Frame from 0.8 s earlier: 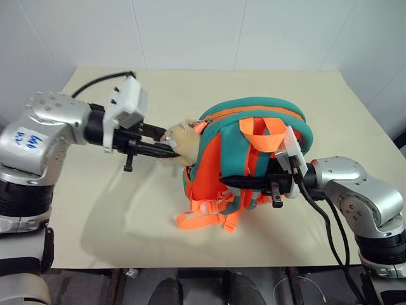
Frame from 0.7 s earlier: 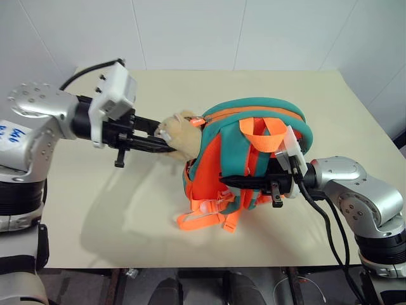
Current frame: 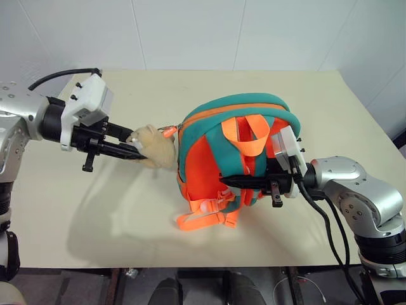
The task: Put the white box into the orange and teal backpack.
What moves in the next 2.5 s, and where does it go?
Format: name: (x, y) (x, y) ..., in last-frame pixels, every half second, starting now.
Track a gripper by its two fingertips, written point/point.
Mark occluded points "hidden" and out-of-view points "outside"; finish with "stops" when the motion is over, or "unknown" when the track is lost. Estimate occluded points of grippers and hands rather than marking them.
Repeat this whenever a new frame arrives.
orange and teal backpack: (235, 154) (233, 153) (232, 153) (236, 157) (241, 161) (243, 162)
beige plush keychain: (152, 147) (156, 171) (161, 192) (162, 187) (163, 182) (165, 184)
left gripper: (148, 158)/(145, 136) (150, 179)/(152, 162) (154, 198)/(160, 185) (146, 190)/(150, 171) (139, 182)/(140, 157) (132, 176)/(130, 151)
right gripper: (219, 180)/(220, 174) (218, 180)/(220, 175) (217, 181)/(218, 175) (229, 191)/(236, 175) (241, 202)/(253, 174) (256, 209)/(263, 179)

